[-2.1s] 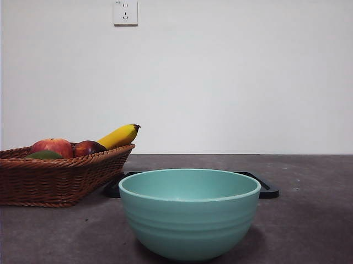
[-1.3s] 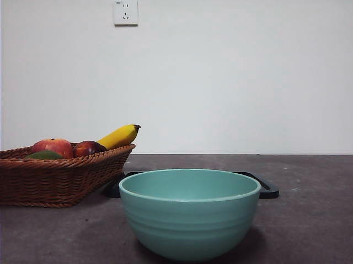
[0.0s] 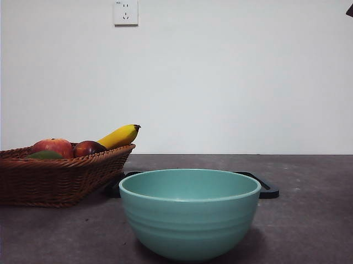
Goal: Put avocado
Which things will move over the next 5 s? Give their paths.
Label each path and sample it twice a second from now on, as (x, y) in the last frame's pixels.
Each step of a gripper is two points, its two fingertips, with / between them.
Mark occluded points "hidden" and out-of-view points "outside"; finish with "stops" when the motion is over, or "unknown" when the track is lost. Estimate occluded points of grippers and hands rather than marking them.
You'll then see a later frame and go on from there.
green avocado: (44, 167) (44, 167) (44, 167) (44, 167) (44, 167) (41, 167) (40, 166) (62, 116) (112, 83) (162, 121) (184, 191)
left gripper: outside (0, 45)/(8, 29) (2, 95)/(43, 83) (21, 140)/(62, 135) (21, 166)/(63, 163) (25, 164)/(61, 166) (26, 162)/(61, 166) (45, 109)/(85, 116) (89, 76)/(140, 83) (141, 113)/(194, 124) (167, 180)/(216, 198)
right gripper: (346, 13)/(352, 16) (346, 13)/(351, 16) (346, 13)/(351, 16) (346, 13)/(351, 16) (346, 13)/(351, 16) (340, 11)/(347, 15) (339, 10)/(346, 15) (340, 12)/(347, 17) (342, 15)/(349, 19) stops

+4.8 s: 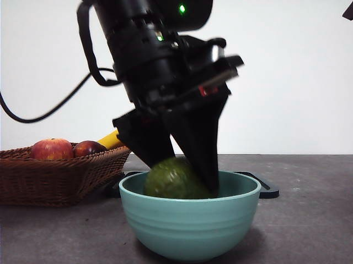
green avocado: (181, 186) (189, 199) (195, 203) (198, 203) (198, 203) (198, 203) (198, 203) (199, 202) (181, 166) (179, 143) (187, 151)
teal bowl: (190, 213) (190, 213) (189, 213) (190, 213) (190, 213) (190, 213) (190, 213) (192, 213) (175, 172) (176, 148) (185, 156)
left gripper: (165, 175)/(213, 194) (170, 190)/(222, 205) (165, 171)/(215, 172) (121, 71)/(153, 48) (44, 71)/(59, 45) (0, 71)/(6, 43) stops
right gripper: (343, 15)/(350, 20) (343, 15)/(350, 20) (343, 15)/(350, 20) (334, 21)/(343, 29) (294, 44)/(315, 68) (252, 88)/(280, 114) (219, 156)/(248, 164) (216, 182)/(233, 181) (207, 150)/(217, 149) (206, 134)/(213, 133) (210, 146)/(215, 146)

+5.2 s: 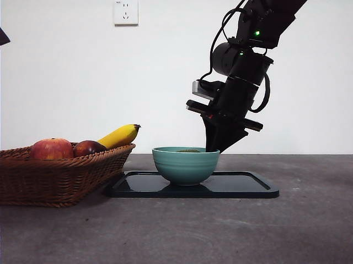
left gripper: (0, 70)/(8, 42) (0, 70)/(8, 42) (0, 70)/(8, 42) (0, 68)/(8, 41) (1, 34)/(11, 24) (6, 16)/(16, 11) outside outside outside outside outside
right gripper: (210, 156)/(216, 155) (210, 118)/(225, 121) (251, 1)/(267, 5) (317, 13)/(329, 36) (315, 8)/(322, 22) (316, 11)/(322, 18) (316, 11)/(322, 18) (316, 11)/(322, 18) (315, 11)/(321, 18) (314, 9)/(321, 16) (320, 0)/(327, 5)

